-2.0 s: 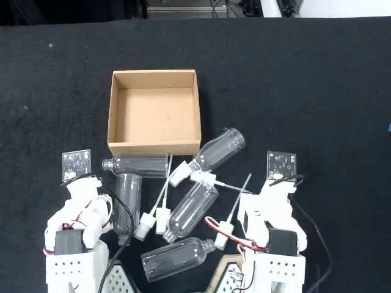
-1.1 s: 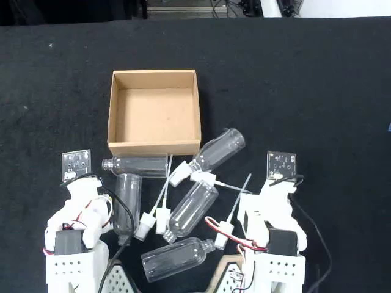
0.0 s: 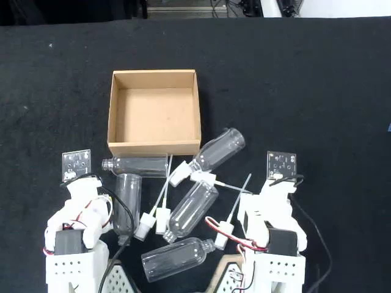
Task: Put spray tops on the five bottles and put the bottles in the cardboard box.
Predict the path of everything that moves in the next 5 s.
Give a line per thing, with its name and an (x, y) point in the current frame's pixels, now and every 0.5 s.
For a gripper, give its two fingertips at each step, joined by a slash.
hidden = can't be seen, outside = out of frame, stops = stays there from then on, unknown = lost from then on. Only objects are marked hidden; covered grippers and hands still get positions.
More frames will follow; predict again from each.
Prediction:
clear plastic bottle: (127, 208) (127, 208) (127, 208) (127, 208) (127, 208) (124, 207) (116, 206) (72, 200) (74, 201) (59, 203) (55, 212)
left gripper: (92, 223)/(87, 224) (89, 217)/(83, 219) (81, 179)/(69, 182) (103, 164)/(76, 171) (130, 184)/(100, 187) (143, 196)/(112, 197) (133, 198)/(106, 197) (85, 190)/(60, 192) (92, 173)/(57, 186) (57, 173)/(29, 193) (15, 184)/(1, 209)

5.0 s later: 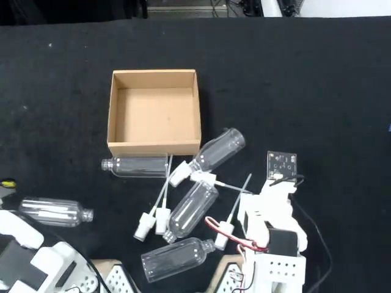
clear plastic bottle: (55, 212) (56, 209) (56, 209) (38, 204) (29, 195) (30, 195) (33, 199) (35, 205) stops
left gripper: (15, 184)/(1, 209) (53, 214)/(28, 195) (70, 235)/(49, 199) (59, 224)/(42, 194) (44, 196)/(29, 192) (28, 177)/(12, 201) (19, 185)/(5, 205) (22, 194)/(2, 199) (34, 204)/(12, 196) (41, 210)/(21, 194) (46, 213)/(27, 192)

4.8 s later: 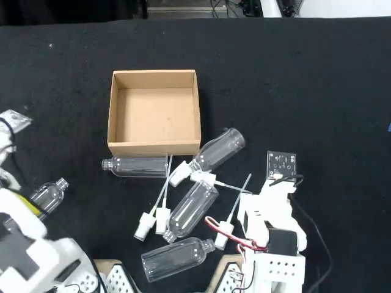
clear plastic bottle: (35, 208) (35, 208) (35, 208) (35, 208) (19, 213) (3, 221) (0, 225) stops
left gripper: (40, 214)/(22, 193) (56, 212)/(35, 191) (60, 212)/(38, 189) (64, 211)/(41, 188) (45, 212)/(25, 193) (20, 216)/(6, 201) (11, 219)/(0, 205) (14, 218)/(0, 206) (15, 217)/(0, 206) (13, 217)/(0, 206) (10, 217)/(0, 206)

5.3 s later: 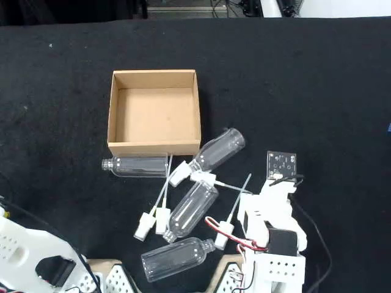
clear plastic bottle: (0, 225) (0, 225) (0, 225) (0, 220) (10, 202) (53, 171) (65, 173) (70, 182) (72, 184) stops
left gripper: (9, 215)/(0, 206) (7, 218)/(0, 206) (7, 220)/(0, 207) (13, 214)/(0, 200) (29, 192)/(9, 180) (68, 147)/(45, 150) (68, 143)/(51, 153) (71, 151)/(55, 161) (72, 154)/(57, 164) stops
right gripper: (265, 226)/(270, 226) (265, 226)/(270, 226) (265, 226)/(270, 226) (265, 226)/(270, 226) (265, 226)/(270, 226) (265, 226)/(270, 226) (272, 210)/(278, 211) (318, 146)/(327, 146) (277, 165)/(289, 161) (235, 195)/(247, 186) (241, 192)/(257, 189)

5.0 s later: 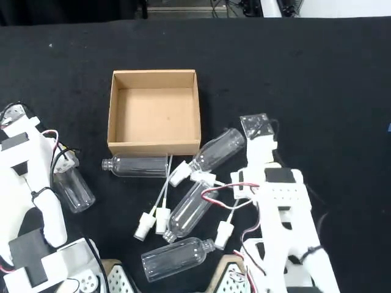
white spray top with tube: (231, 217) (232, 217) (231, 217) (231, 217) (231, 217) (235, 218) (247, 218) (262, 217) (262, 218) (307, 231) (312, 219)
left gripper: (73, 154)/(57, 164) (73, 154)/(57, 164) (73, 154)/(57, 164) (73, 154)/(57, 164) (73, 154)/(57, 164) (73, 154)/(57, 164) (73, 154)/(57, 164) (71, 155)/(56, 165) (68, 156)/(53, 166) (64, 158)/(48, 168) (64, 158)/(48, 168)
right gripper: (241, 192)/(257, 189) (241, 190)/(257, 189) (248, 187)/(260, 189) (254, 175)/(268, 176) (243, 183)/(257, 184) (247, 185)/(255, 185) (259, 184)/(263, 184) (272, 183)/(277, 184) (270, 190)/(274, 190) (324, 198)/(327, 201) (317, 177)/(321, 179)

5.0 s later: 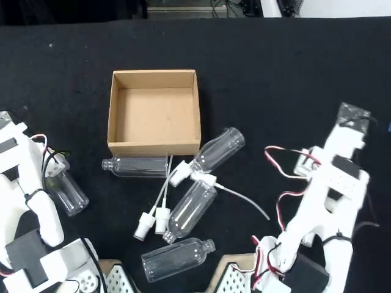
white spray top with tube: (312, 219) (316, 217) (316, 209) (309, 203) (303, 198) (300, 196) (304, 198) (313, 219) stops
right gripper: (317, 177)/(321, 179) (320, 195)/(324, 193) (313, 211)/(317, 206) (311, 199)/(317, 197) (309, 188)/(317, 189) (309, 182)/(318, 186) (312, 185)/(320, 190) (331, 203)/(341, 209) (335, 191)/(349, 193) (317, 211)/(331, 203) (293, 224)/(306, 211)

